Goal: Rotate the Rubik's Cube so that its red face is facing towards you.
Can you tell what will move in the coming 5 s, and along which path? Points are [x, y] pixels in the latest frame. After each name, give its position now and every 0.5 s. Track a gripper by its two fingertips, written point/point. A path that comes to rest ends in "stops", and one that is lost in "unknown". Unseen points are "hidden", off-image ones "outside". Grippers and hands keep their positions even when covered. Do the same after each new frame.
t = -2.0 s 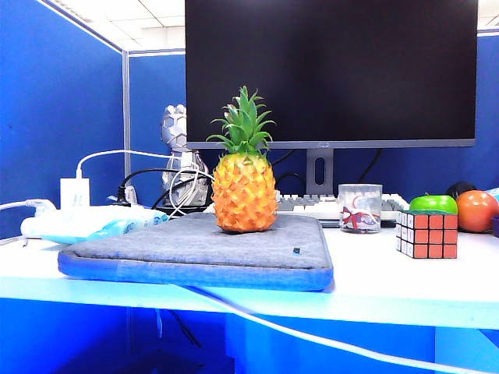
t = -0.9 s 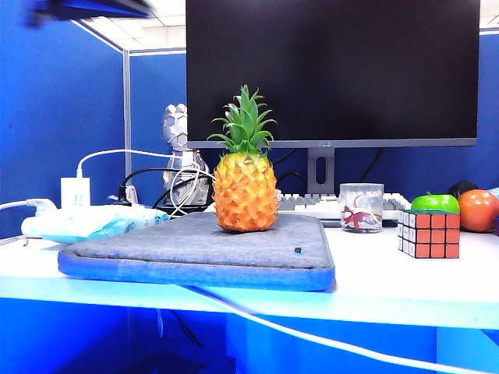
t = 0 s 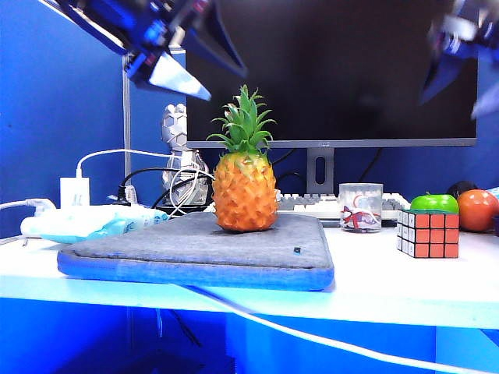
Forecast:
Rubik's Cube: [427, 234] [427, 234] [427, 234] [418, 232] [408, 231] [396, 135] [419, 22] hidden hidden hidden [391, 156]
robot's left gripper: [209, 93]/[244, 71] [256, 83]/[295, 57] [289, 87]/[334, 53] [293, 87]/[339, 50] [290, 92]/[336, 57] [271, 91]/[316, 63] [264, 31]/outside outside outside outside [283, 9]/outside
robot's right gripper: [421, 89]/[476, 105] [417, 173]/[471, 184] [413, 232]/[466, 243] [380, 223]/[429, 232] [396, 246]/[429, 251] [374, 155]/[402, 162] [413, 5]/[437, 32] outside outside outside [388, 156]/[416, 175]

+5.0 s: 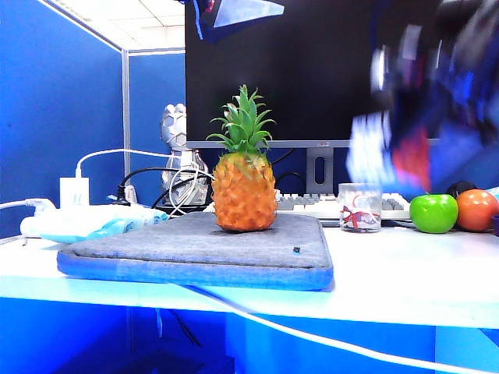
Rubik's Cube: [390, 154] [434, 200] [444, 230] [444, 238] [444, 240] [448, 239] [451, 236] [430, 225] [403, 141] [439, 151] [433, 188]
robot's left gripper: [283, 9]/outside [263, 53]/outside [245, 71]/[274, 34] [242, 72]/[272, 37] [243, 71]/[274, 35] [246, 69]/[276, 31] [247, 67]/[276, 29] [246, 68]/[276, 30] [243, 71]/[273, 36] [243, 71]/[274, 36] [243, 79]/[274, 44]
robot's right gripper: [387, 149]/[414, 169] [432, 211]/[465, 213] [442, 243]/[476, 244] [438, 247]/[472, 248] [426, 245]/[478, 246] [409, 235]/[455, 234] [425, 237]/[455, 235] [405, 225]/[436, 224] [374, 115]/[404, 115] [410, 122]/[448, 122] [407, 174]/[445, 173]

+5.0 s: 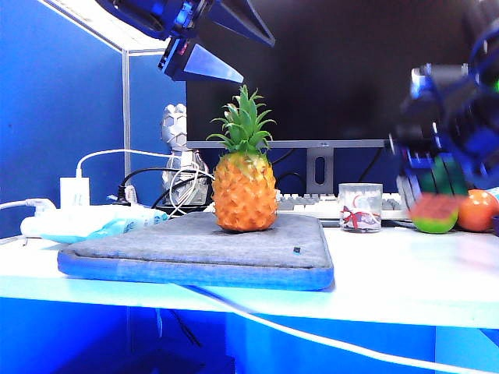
Rubik's Cube: [433, 187] [433, 225] [427, 227] [431, 236] [432, 238] [432, 238] [432, 238] [432, 238] [432, 237] [430, 236] [405, 207]
robot's left gripper: [243, 79]/[274, 44] [243, 79]/[274, 43] [243, 79]/[274, 43] [243, 80]/[274, 43] [247, 77]/[277, 38] [254, 71]/[281, 25] [260, 69]/[284, 15] [260, 69]/[284, 15] [260, 69]/[284, 15] [260, 70]/[284, 16] [253, 76]/[281, 29]
robot's right gripper: [406, 172]/[444, 172] [406, 213]/[443, 211] [401, 216]/[437, 215] [393, 228]/[447, 229] [377, 176]/[426, 178] [395, 126]/[444, 139] [413, 186]/[465, 197] [403, 210]/[454, 222] [401, 230]/[453, 241] [408, 229]/[442, 235] [382, 214]/[413, 218]

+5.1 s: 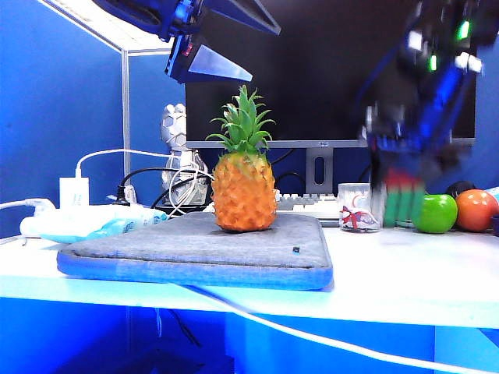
Rubik's Cube: [398, 199] [417, 168] [437, 177] [432, 205] [425, 223] [421, 226] [422, 233] stops
robot's left gripper: [252, 77]/[279, 33] [248, 84]/[277, 44] [249, 84]/[277, 44] [250, 83]/[279, 43] [257, 80]/[286, 38] [256, 80]/[285, 39] [256, 80]/[285, 40] outside outside [83, 58]/[84, 57] [84, 103]/[85, 103]
robot's right gripper: [376, 199]/[407, 202] [393, 155]/[426, 154] [417, 185]/[457, 188] [411, 203]/[449, 208] [404, 219]/[441, 222] [392, 222]/[447, 231] [387, 172]/[438, 182] [470, 10]/[490, 13] outside outside outside

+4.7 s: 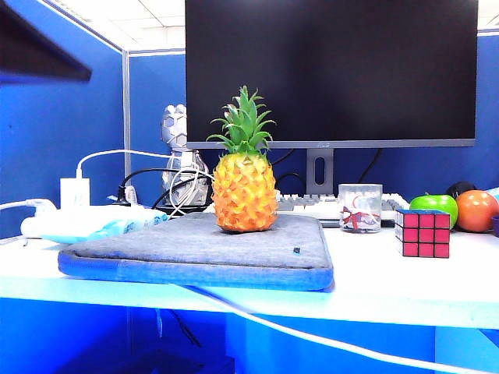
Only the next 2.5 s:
robot's left gripper: [85, 77]/[85, 76] [83, 117]/[84, 117] [74, 110]/[75, 109] [66, 113]/[68, 113] outside outside

